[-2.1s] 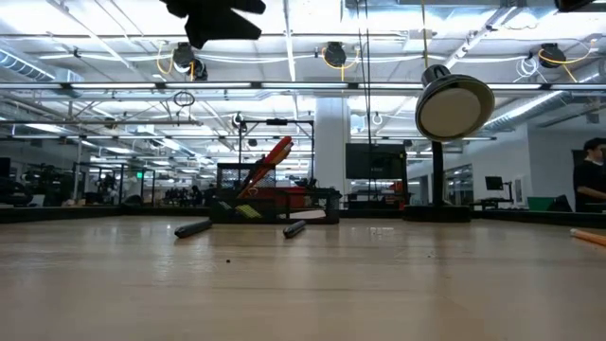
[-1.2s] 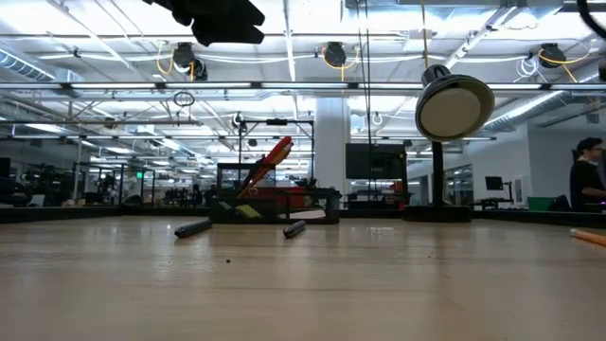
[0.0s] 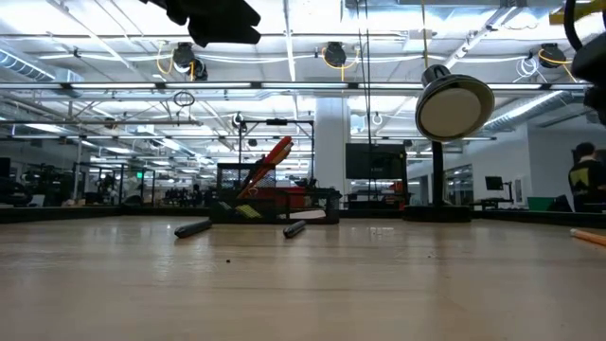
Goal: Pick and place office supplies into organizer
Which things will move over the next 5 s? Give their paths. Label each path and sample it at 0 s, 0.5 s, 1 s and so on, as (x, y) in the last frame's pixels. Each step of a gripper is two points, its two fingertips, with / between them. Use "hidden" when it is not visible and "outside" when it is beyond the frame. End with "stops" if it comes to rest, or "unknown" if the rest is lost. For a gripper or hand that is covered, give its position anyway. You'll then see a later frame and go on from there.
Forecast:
robot's left gripper: (261, 41)/(260, 24) (261, 42)/(259, 26) (260, 43)/(258, 27) (260, 44)/(257, 28) (260, 44)/(257, 29) (260, 43)/(256, 27) (257, 50)/(254, 34) (257, 49)/(255, 33) (257, 49)/(255, 33) (271, 44)/(273, 23) (285, 9)/outside
robot's right gripper: outside outside outside outside outside outside outside outside outside (536, 173)/(538, 176) (442, 96)/(443, 99)

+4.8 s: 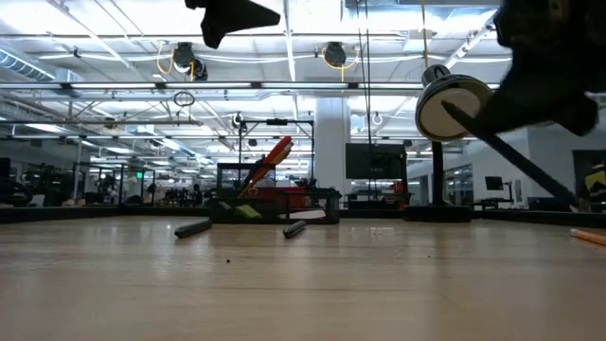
black pen: (515, 156) (446, 101) (382, 49) (381, 47) (381, 46) (377, 45) (375, 45) (374, 42) (375, 48) (351, 70) (300, 67)
robot's left gripper: (281, 21)/outside outside outside outside (344, 16)/outside (353, 11)/outside (363, 13)/outside outside (365, 8)/outside (353, 43)/(356, 35) (301, 27)/(305, 23)
robot's right gripper: (473, 130)/(475, 133) (407, 50)/(407, 52) (367, 20)/(368, 24) (367, 20)/(367, 24) (366, 16)/(366, 20) (362, 21)/(363, 25) (360, 17)/(361, 21) (360, 14)/(361, 18) (365, 11)/(366, 23) (385, 43)/(386, 51) (399, 49)/(399, 58)

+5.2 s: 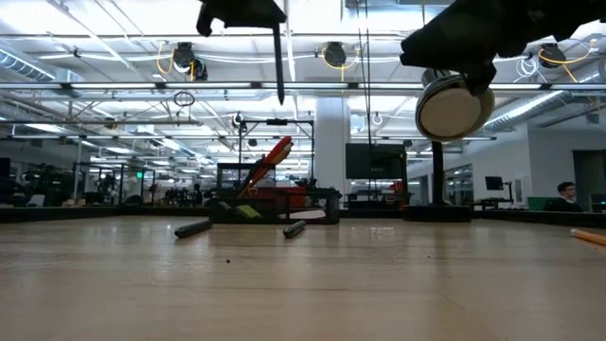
black pen: (277, 60) (254, 81) (253, 109) (252, 137) (243, 150) (236, 165) (242, 180) stops
robot's left gripper: (281, 25)/(285, 21) (255, 54)/(259, 53) (248, 112)/(253, 111) (255, 108)/(260, 107) (251, 105)/(256, 105) (241, 133)/(248, 131) (249, 128)/(268, 117) (271, 115)/(283, 94) (270, 83)/(277, 54) (264, 78)/(268, 51) (263, 80)/(267, 54)
robot's right gripper: (401, 50)/(400, 60) (401, 48)/(400, 57) (400, 47)/(399, 56) (400, 47)/(399, 56) (399, 45)/(399, 55) (398, 44)/(398, 54) (398, 49)/(397, 58) (401, 54)/(400, 63) (416, 88)/(416, 98) (439, 5)/(438, 18) outside

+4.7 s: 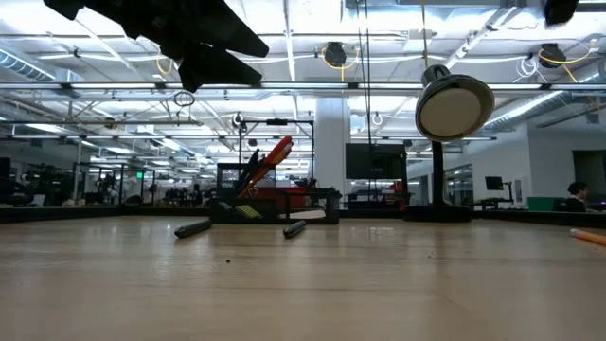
robot's left gripper: (263, 79)/(267, 53) (262, 78)/(265, 52) (264, 74)/(265, 51) (267, 84)/(272, 63) (264, 100)/(271, 79) (257, 105)/(256, 81) (256, 99)/(247, 81) (267, 79)/(258, 59) (275, 61)/(267, 37) (273, 64)/(264, 40) (272, 63)/(262, 38)
robot's right gripper: outside outside (488, 29)/(487, 30) (582, 90)/(579, 93) outside outside outside outside (435, 80)/(435, 80) (411, 45)/(411, 45) (432, 45)/(432, 45)

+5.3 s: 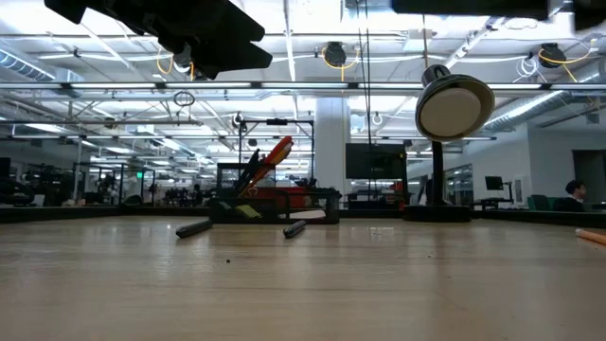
robot's left gripper: (272, 62)/(263, 37) (272, 63)/(262, 38) (273, 62)/(263, 36) (273, 61)/(264, 36) (250, 91)/(263, 84) (200, 71)/(222, 77) (229, 90)/(246, 90) stops
robot's right gripper: (408, 9)/(408, 9) outside outside outside outside (491, 3)/(491, 3) outside (437, 49)/(437, 49) (466, 57)/(466, 57) (558, 134)/(558, 134) outside

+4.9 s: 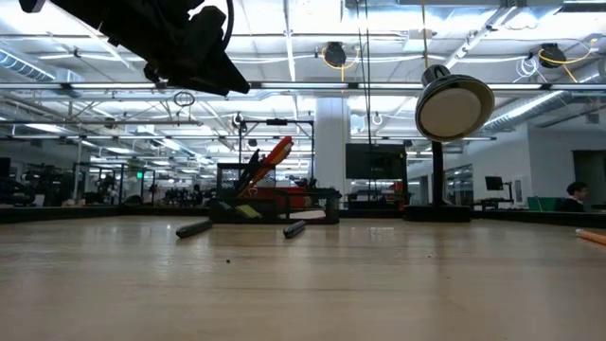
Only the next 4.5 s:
robot's left gripper: (231, 92)/(249, 89) (235, 95)/(252, 91) (235, 96)/(251, 93) (241, 88)/(259, 80) (244, 87)/(262, 81) (266, 73)/(277, 60) (269, 75)/(279, 67) (275, 70)/(288, 57) (271, 81)/(286, 63) (270, 81)/(286, 59)
robot's right gripper: outside outside outside (493, 2)/(493, 2) (461, 26)/(461, 26) outside outside (587, 118)/(563, 122) outside outside

